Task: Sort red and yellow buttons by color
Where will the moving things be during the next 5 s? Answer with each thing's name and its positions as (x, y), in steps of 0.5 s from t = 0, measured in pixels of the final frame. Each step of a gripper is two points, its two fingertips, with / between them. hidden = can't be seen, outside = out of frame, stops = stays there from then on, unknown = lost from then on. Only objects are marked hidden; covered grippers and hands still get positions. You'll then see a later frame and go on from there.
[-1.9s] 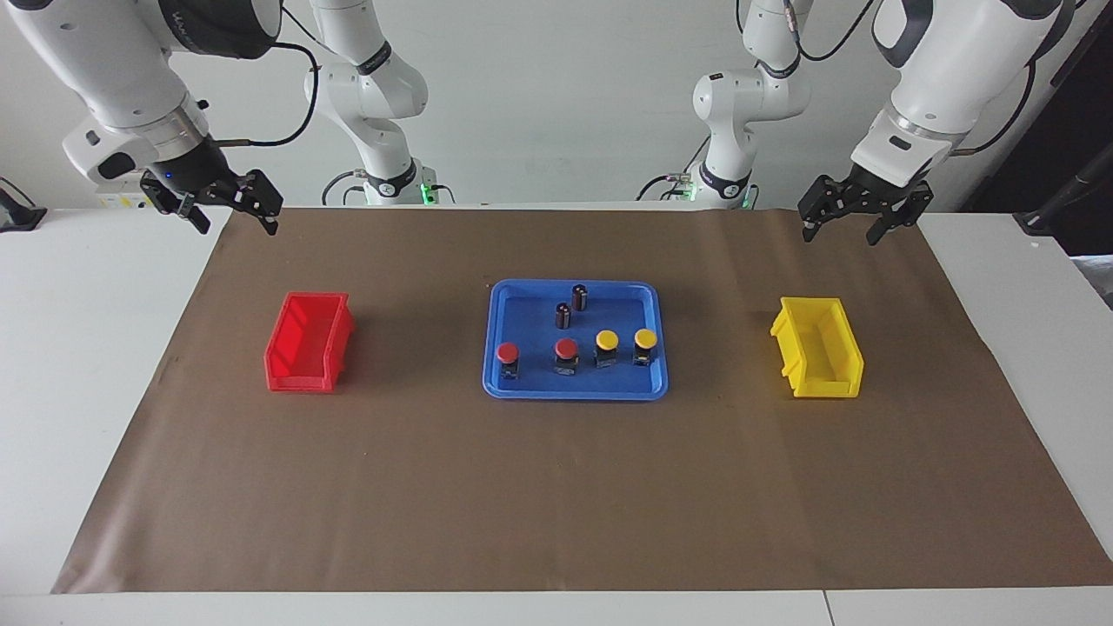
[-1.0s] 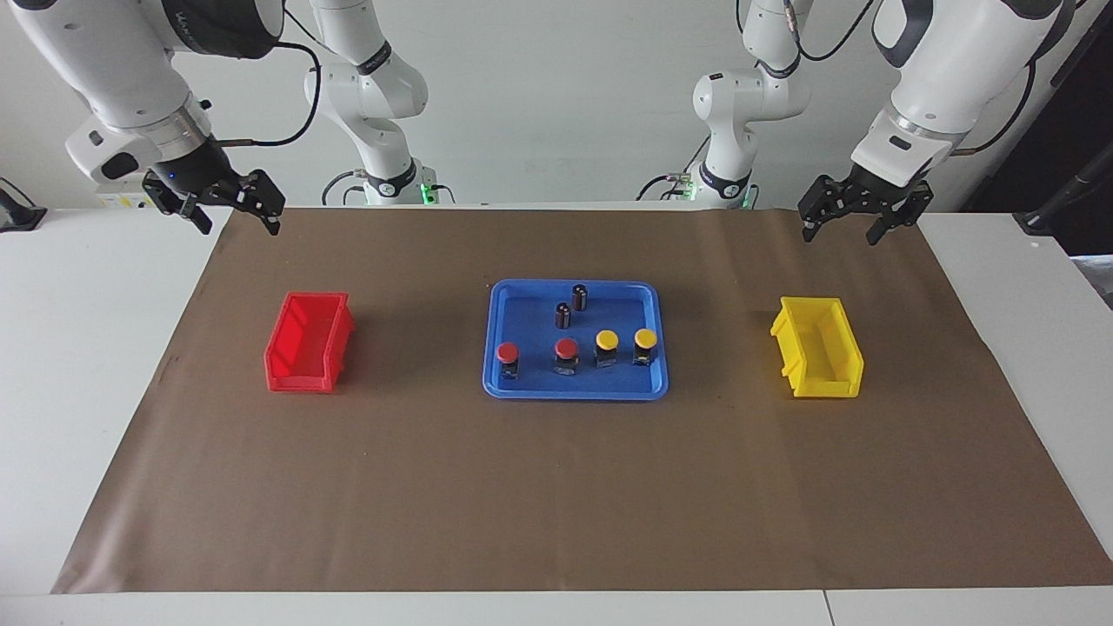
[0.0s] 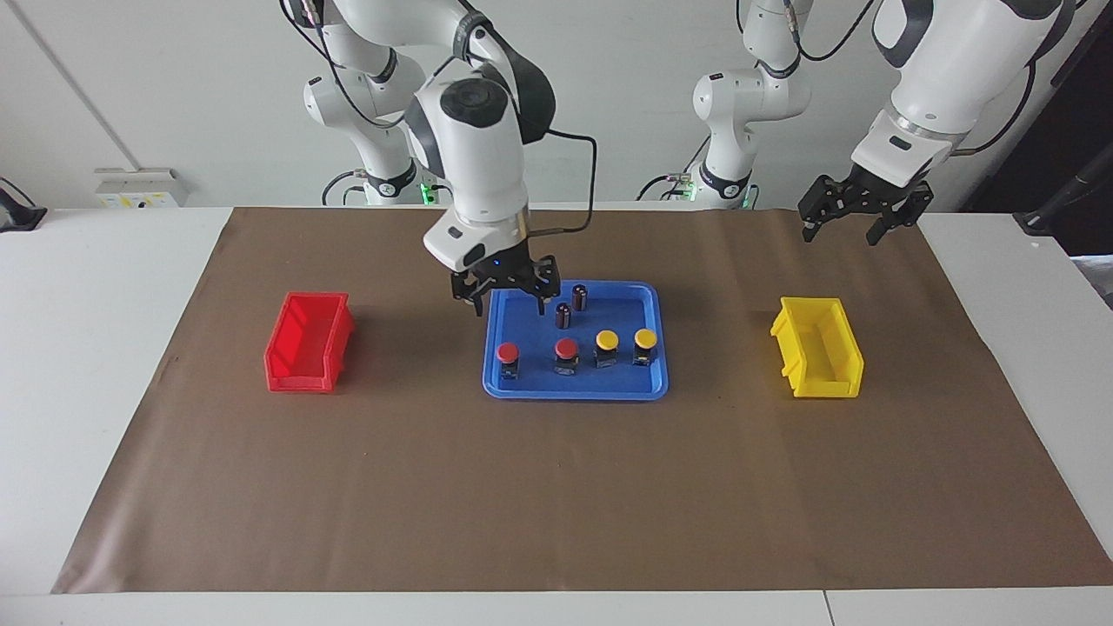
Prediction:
red push button: (508, 360) (508, 360) (508, 360) (508, 361) (485, 354) (367, 315) (302, 298) (308, 316) (317, 322) stops
yellow push button: (643, 346) (643, 346) (643, 346) (643, 346) (643, 346) (643, 346) (643, 346) (643, 345) (663, 334) (749, 307) (827, 314)
robot's left gripper: (812, 236)/(871, 239) (831, 238)/(890, 238) (827, 242)/(885, 242) (817, 248)/(874, 247) (792, 259)/(849, 259) (650, 318)/(690, 317) (636, 338)/(671, 337) (635, 342)/(659, 340) (636, 325)/(657, 323) (760, 294)/(782, 292) (823, 306)/(844, 304)
robot's right gripper: (482, 313)/(539, 312) (485, 348)/(536, 347) (485, 350)/(532, 346) (488, 359)/(528, 356) (489, 358)/(511, 357) (334, 304)/(359, 301) (285, 296)/(308, 291) (295, 319)/(317, 314) (304, 323)/(325, 319) (282, 317)/(328, 307) (402, 309)/(459, 302)

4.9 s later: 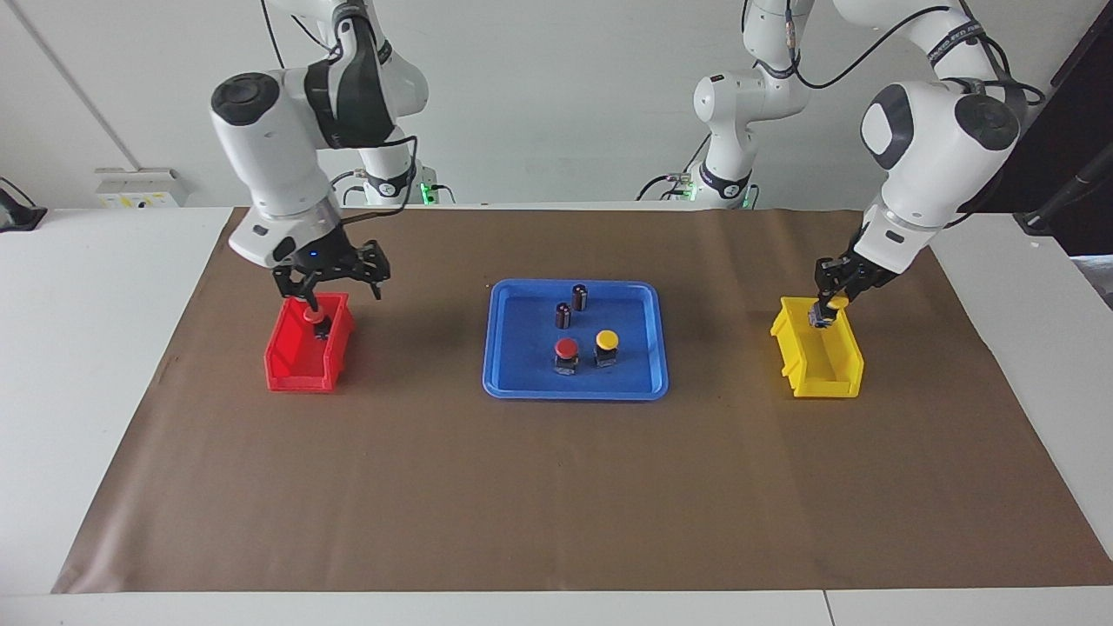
red push button: (565, 356) (565, 356) (565, 356) (565, 356) (560, 355) (377, 328) (316, 335) (298, 341) (302, 350) stops
yellow push button: (605, 348) (605, 348) (605, 348) (605, 348) (605, 348) (605, 348) (605, 348) (605, 348) (603, 348) (669, 339) (764, 344)
robot's left gripper: (825, 303)/(846, 301) (819, 317)/(839, 314) (813, 323)/(832, 320) (812, 324)/(853, 318) (849, 267)/(904, 264) (788, 284)/(845, 287) (631, 336)/(681, 335) (580, 339)/(627, 338) (591, 345)/(612, 342) (637, 339)/(659, 336) (812, 338)/(835, 338)
robot's right gripper: (345, 308)/(403, 299) (531, 335)/(584, 334) (543, 352)/(589, 350) (549, 356)/(585, 354) (552, 354)/(573, 354) (348, 323)/(373, 320) (281, 331)/(305, 327) (280, 340)/(304, 336) (289, 349)/(312, 345) (292, 353)/(315, 349) (283, 352)/(320, 345)

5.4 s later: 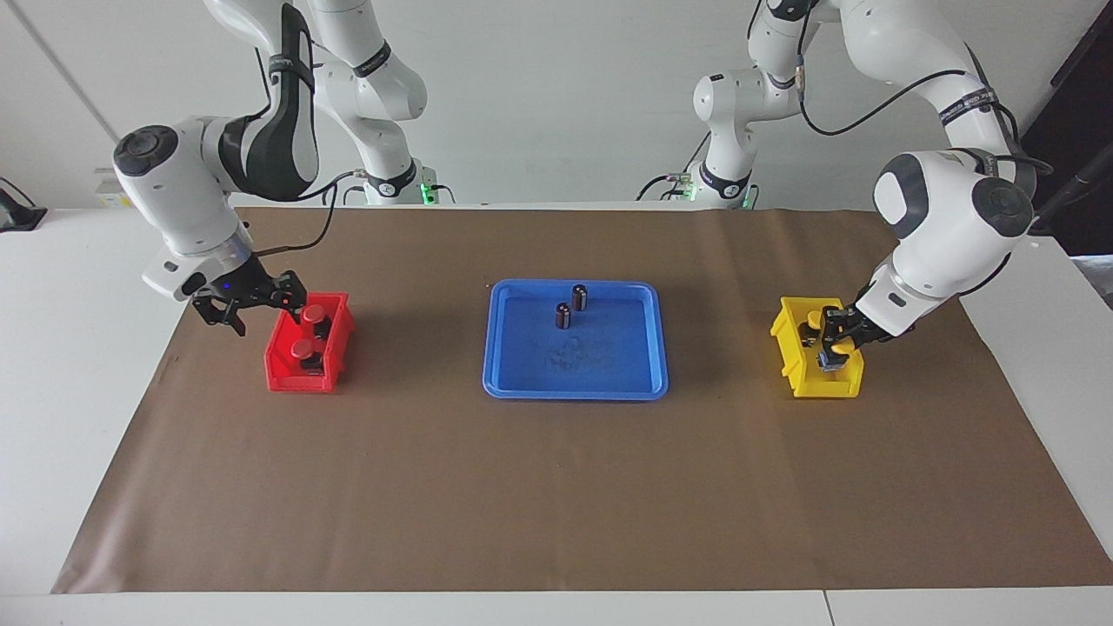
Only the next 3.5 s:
robot's left gripper: (829, 346)/(852, 347) (825, 350)/(847, 351) (816, 357)/(836, 359) (817, 359)/(847, 361) (830, 353)/(882, 357) (837, 319)/(894, 324) (839, 268)/(900, 272) unknown
robot's right gripper: (246, 333)/(295, 324) (206, 255)/(269, 251) (196, 243)/(262, 240) (192, 241)/(258, 240) (202, 239)/(268, 238) stops

